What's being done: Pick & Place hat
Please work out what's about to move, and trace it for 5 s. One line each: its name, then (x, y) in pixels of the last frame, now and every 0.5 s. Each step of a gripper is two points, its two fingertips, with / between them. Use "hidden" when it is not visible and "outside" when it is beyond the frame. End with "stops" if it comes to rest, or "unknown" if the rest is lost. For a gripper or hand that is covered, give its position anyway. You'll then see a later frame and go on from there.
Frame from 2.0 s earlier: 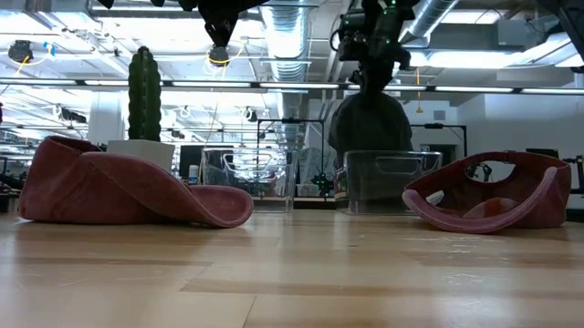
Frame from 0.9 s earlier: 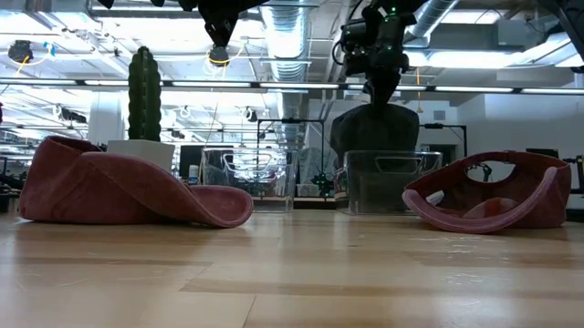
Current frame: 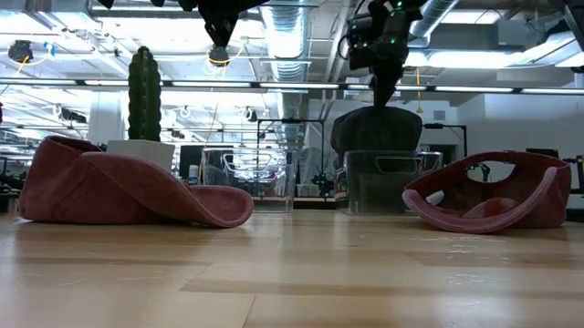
robot's left gripper: outside outside (226, 11)/outside outside outside outside outside stops
robot's right gripper: (377, 106)/(375, 113) (397, 48)/(395, 56) (442, 4)/(433, 21) (492, 80)/(479, 90) outside/(564, 164) outside outside (563, 154)/(552, 149) (557, 171)/(545, 166) (575, 182)/(561, 176) (570, 181)/(555, 175)

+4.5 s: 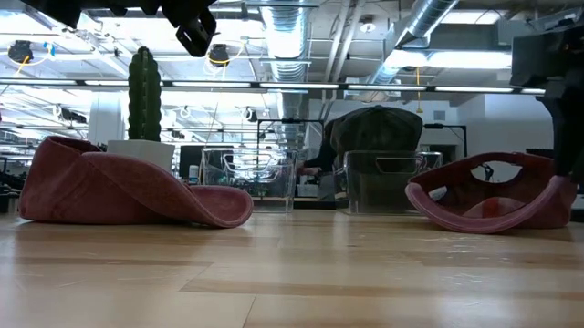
faded red baseball cap: (495, 193) (494, 193) (493, 194) (492, 194) (493, 194) (495, 193) (497, 189) (458, 155) (420, 125) (411, 142) (398, 149)
robot's left gripper: outside outside outside outside outside outside outside outside (229, 47)/(214, 31) (239, 41)/(221, 39) (248, 59)/(234, 63)
robot's right gripper: (575, 182)/(561, 176) (570, 181)/(555, 175) (573, 181)/(558, 175) (570, 176)/(555, 170) (554, 176)/(541, 170) (558, 209)/(545, 202) (533, 208)/(533, 208) (468, 86)/(468, 86) outside (435, 67)/(435, 67) (404, 72)/(404, 72)

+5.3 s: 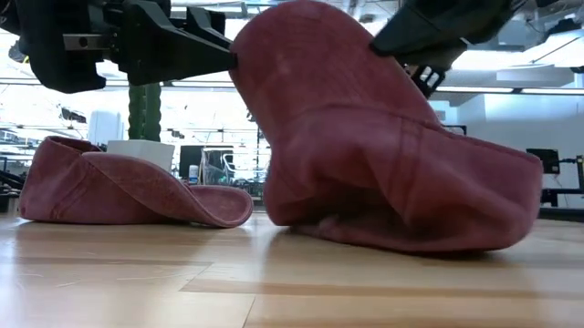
faded red baseball cap: (385, 143) (394, 128) (383, 115) (381, 114) (380, 118) (351, 80) (333, 60) (325, 38) (333, 30) (342, 22) (348, 28)
robot's left gripper: (248, 60)/(234, 63) (243, 60)/(232, 61) (215, 43)/(215, 43) (219, 33)/(218, 33) (222, 43)/(221, 43) outside outside outside outside outside outside
robot's right gripper: (378, 51)/(378, 51) (359, 10)/(358, 12) outside/(369, 1) outside/(377, 28) outside (437, 31)/(437, 31) (423, 137)/(423, 137) (408, 130)/(408, 130) (335, 65)/(335, 65) outside (421, 8)/(421, 8)

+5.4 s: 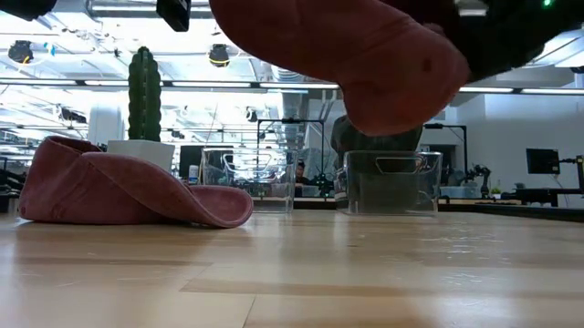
faded red baseball cap: (351, 40) (351, 47) (363, 27) (359, 23) (371, 39) (370, 46) (365, 50) (360, 54) (356, 53) (353, 51) (349, 40)
robot's right gripper: (440, 90)/(440, 90) (446, 123)/(446, 123) (352, 91)/(352, 91) (347, 37)/(347, 37) (366, 97)/(366, 97) (426, 129)/(426, 129) (462, 128)/(462, 128) (489, 179)/(489, 179) (430, 172)/(430, 172) (401, 122)/(401, 122) (417, 50)/(417, 50)

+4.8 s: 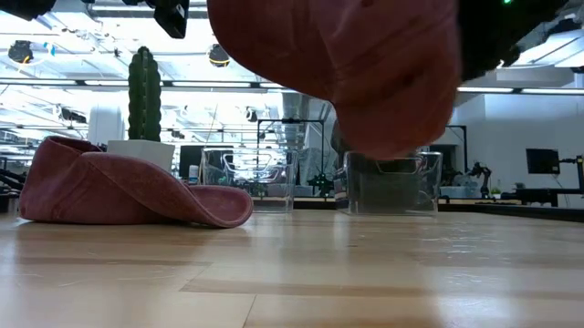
robot's right gripper: (411, 97)/(411, 97) outside outside outside outside outside outside outside outside outside outside

